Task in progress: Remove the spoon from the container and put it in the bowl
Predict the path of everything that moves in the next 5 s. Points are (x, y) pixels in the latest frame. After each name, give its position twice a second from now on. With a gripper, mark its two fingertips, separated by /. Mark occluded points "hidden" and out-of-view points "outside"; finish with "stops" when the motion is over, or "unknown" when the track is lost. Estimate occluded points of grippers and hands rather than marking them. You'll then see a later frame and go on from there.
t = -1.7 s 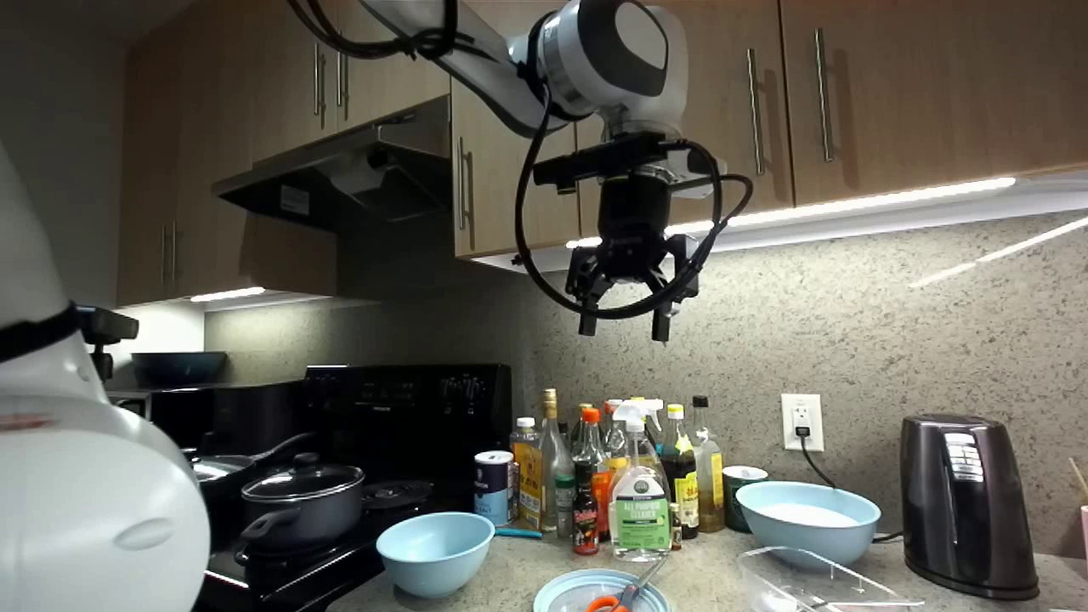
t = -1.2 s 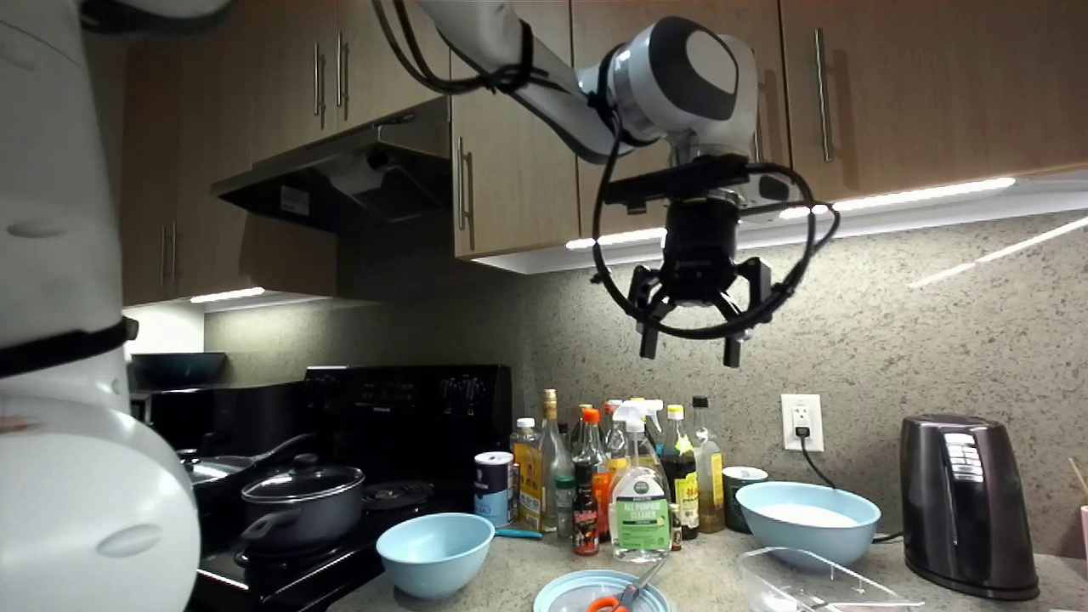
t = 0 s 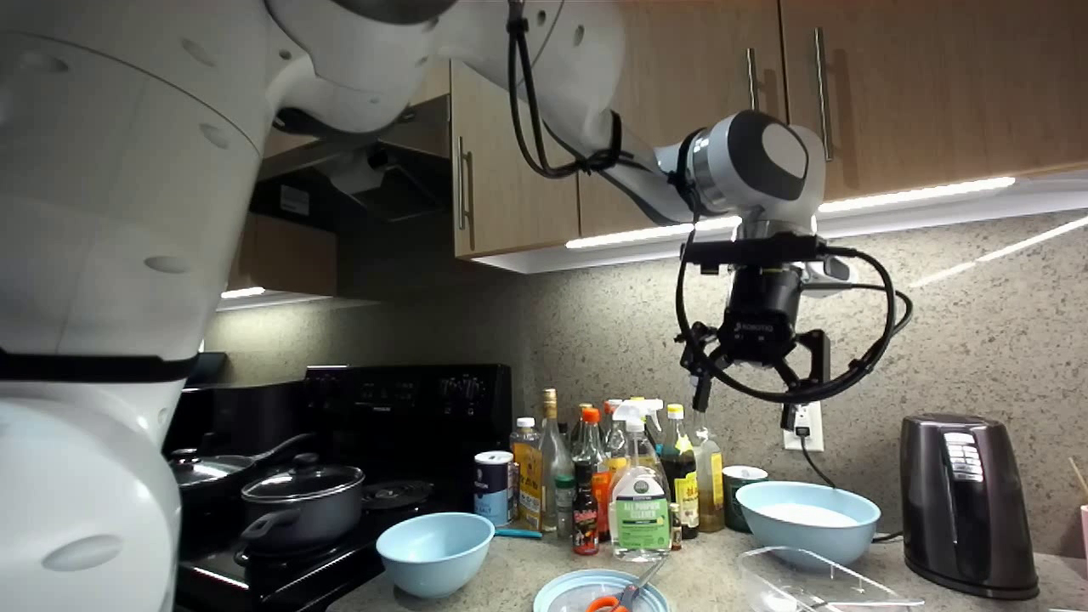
gripper: (784, 431)/(704, 414) (794, 495)/(718, 473) (801, 525)/(725, 500) (803, 555)/(727, 527) (819, 607)/(741, 573) (791, 566)/(725, 532) (784, 554)/(727, 520) (794, 557)/(756, 521) (820, 568)/(788, 535) (832, 604)/(813, 573) (819, 599)/(812, 565)

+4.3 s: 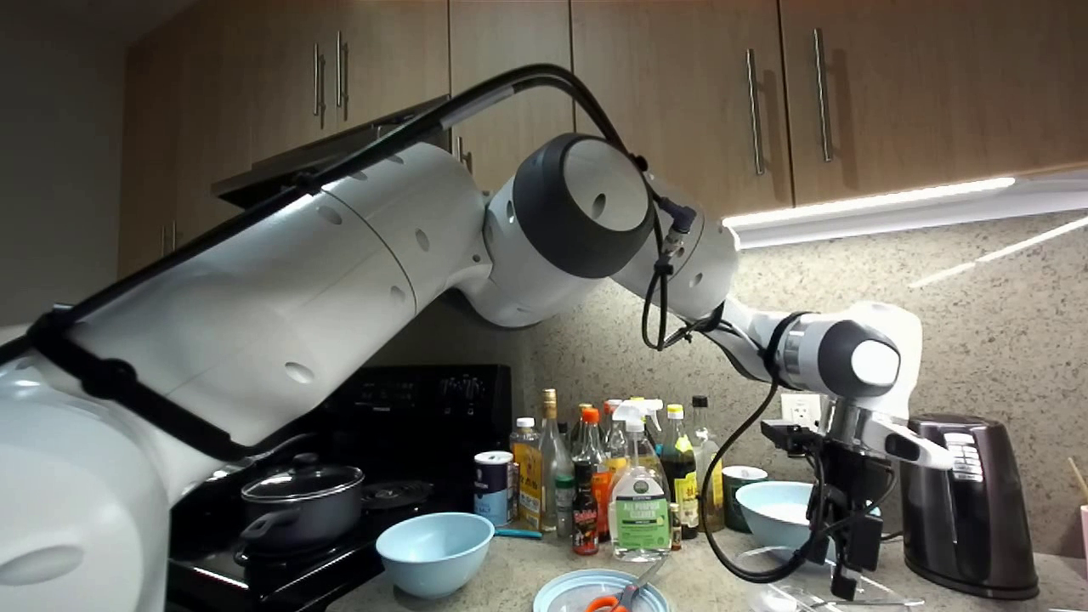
metal spoon: (838, 603) (838, 603) (838, 603) (838, 594) (838, 581) (838, 569) (835, 535) (830, 496) (825, 479) (818, 494) (816, 504)
gripper: (840, 596)/(816, 565) (823, 601)/(815, 567) (829, 609)/(828, 579) outside/(853, 610) outside (852, 602)/(852, 601) (851, 526)/(851, 525) (838, 487)/(838, 486) (837, 476)/(837, 475) (831, 499)/(832, 498) (828, 522)/(828, 521)

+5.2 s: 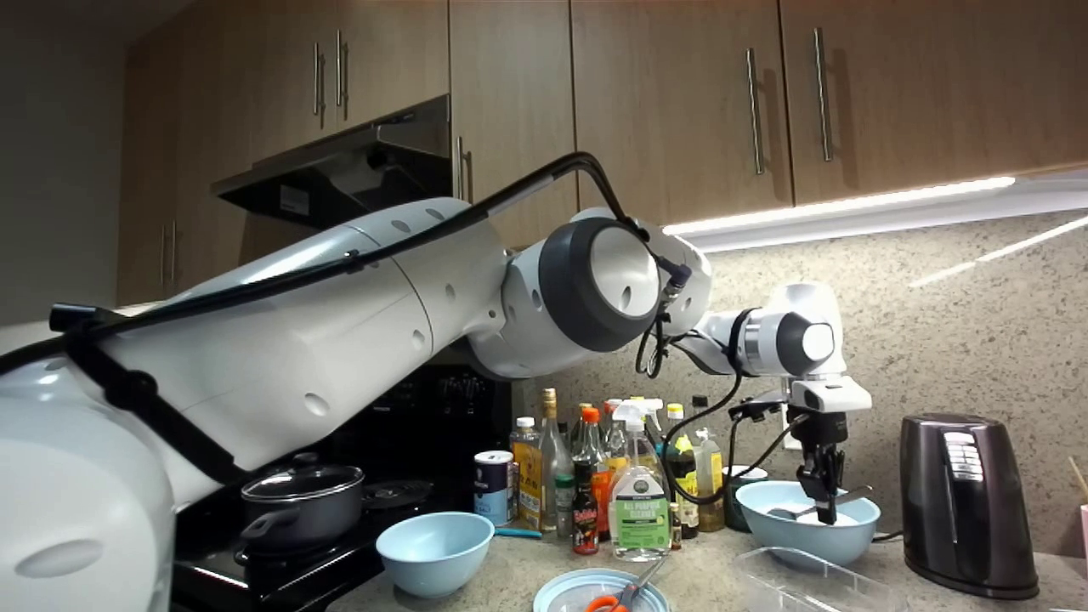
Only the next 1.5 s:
metal spoon: (818, 507) (813, 532) stops
gripper: (828, 523)/(829, 522) (829, 521)/(841, 508) (826, 499)/(841, 479) (825, 498)/(840, 478)

